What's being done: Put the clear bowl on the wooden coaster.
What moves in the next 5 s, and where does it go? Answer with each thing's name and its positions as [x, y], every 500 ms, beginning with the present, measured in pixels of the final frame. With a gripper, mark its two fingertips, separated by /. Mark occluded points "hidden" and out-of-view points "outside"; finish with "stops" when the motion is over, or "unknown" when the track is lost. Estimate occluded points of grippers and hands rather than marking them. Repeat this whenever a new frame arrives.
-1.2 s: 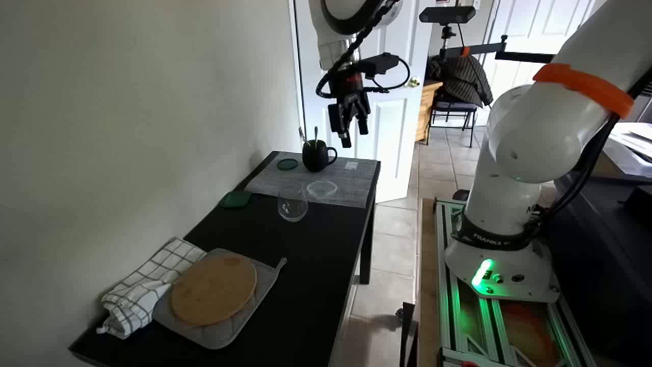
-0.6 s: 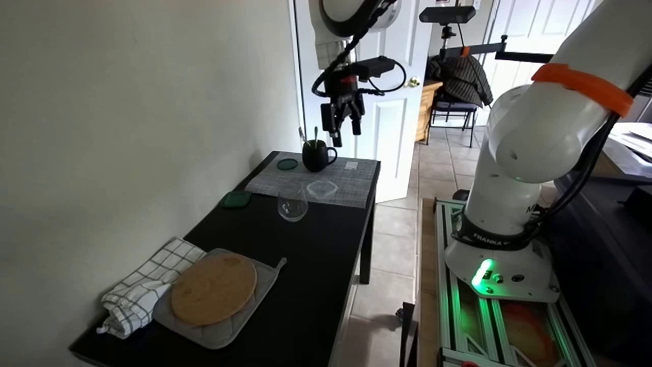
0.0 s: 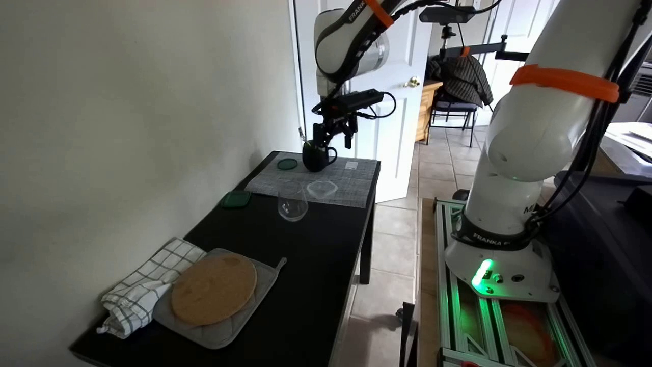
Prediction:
clear plastic bowl: [322, 190] [322, 190] [322, 190] [322, 190] [321, 190] [316, 188] [310, 174] [289, 158] [267, 173] [262, 181] [252, 208]
gripper: [347, 148]/[327, 158] [352, 153]/[332, 163] [352, 169]/[331, 175] [348, 178]/[327, 182] [334, 186]/[320, 190] [329, 189]/[326, 190] [323, 173]/[321, 174] [303, 152]/[302, 153] [275, 174]/[274, 174] [276, 180]/[274, 180] [267, 203]/[265, 203]

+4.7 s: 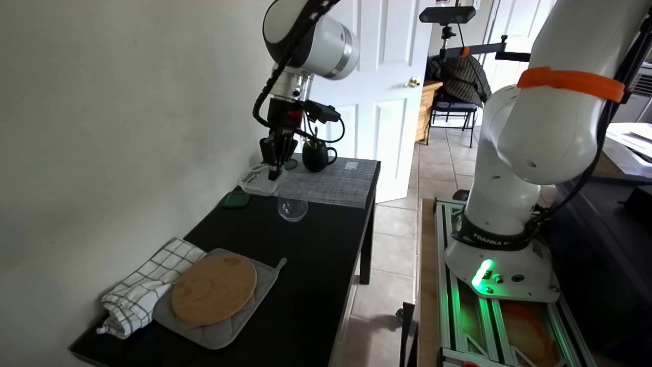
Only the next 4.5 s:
clear plastic bowl: [262, 180] [246, 222] [226, 264] [220, 271] [214, 277] [214, 277] [218, 279] stops
gripper: [275, 180]/[274, 181] [261, 220]/[259, 222] [244, 256]/[242, 257] [234, 255]/[232, 256] [236, 272]/[233, 274] [235, 276]/[232, 277] [241, 274]/[231, 278] [253, 260]/[226, 274] [248, 229]/[219, 243] [257, 199]/[235, 217]

